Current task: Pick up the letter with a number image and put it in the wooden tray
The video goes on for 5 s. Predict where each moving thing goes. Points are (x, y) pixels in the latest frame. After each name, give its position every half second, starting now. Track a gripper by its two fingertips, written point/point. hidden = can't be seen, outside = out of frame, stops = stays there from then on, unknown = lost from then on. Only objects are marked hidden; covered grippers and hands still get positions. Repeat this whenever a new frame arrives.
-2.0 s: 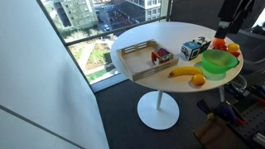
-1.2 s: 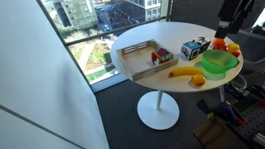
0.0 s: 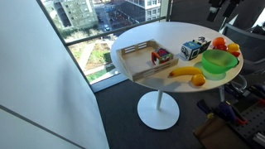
gripper: (225, 18)/(210, 21) (223, 9)/(205, 13) (219, 7)/(202, 12) (217, 9)/(201, 14) (217, 7)/(201, 12) (214, 15)/(199, 20) (209, 24)/(195, 29) (205, 31)/(192, 36) (199, 38)/(187, 43) (195, 40)/(183, 45) (194, 43)/(183, 48)

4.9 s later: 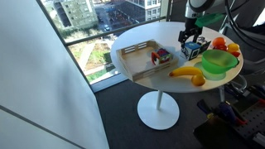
blue and white soft cube with number: (190, 50) (191, 50) (192, 50) (192, 49) (186, 42) (181, 35) (177, 32) (177, 32) (174, 32) (167, 33) (159, 36)
gripper: (194, 43)/(183, 47) (194, 44)/(183, 49) (192, 46)/(186, 48) (192, 45)/(189, 46) (190, 38)/(187, 38) (182, 29)/(180, 30) (177, 27)/(175, 28) (178, 27)/(175, 28) (175, 28)/(173, 29) (167, 28)/(165, 29) (159, 31)/(158, 31)

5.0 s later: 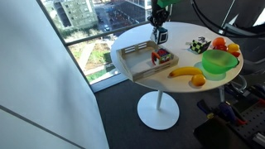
blue and white soft cube with number: (159, 36) (155, 39) (154, 42) (154, 45) (154, 46) (153, 47) stops
gripper: (159, 31)/(158, 31) (155, 35)/(153, 35) (154, 37)/(152, 38) (154, 40)/(152, 41) (156, 39)/(149, 42) (159, 35)/(146, 39) (160, 28)/(147, 33) (165, 24)/(152, 29) (173, 21)/(159, 27) (185, 14)/(169, 20) (193, 5)/(176, 10)

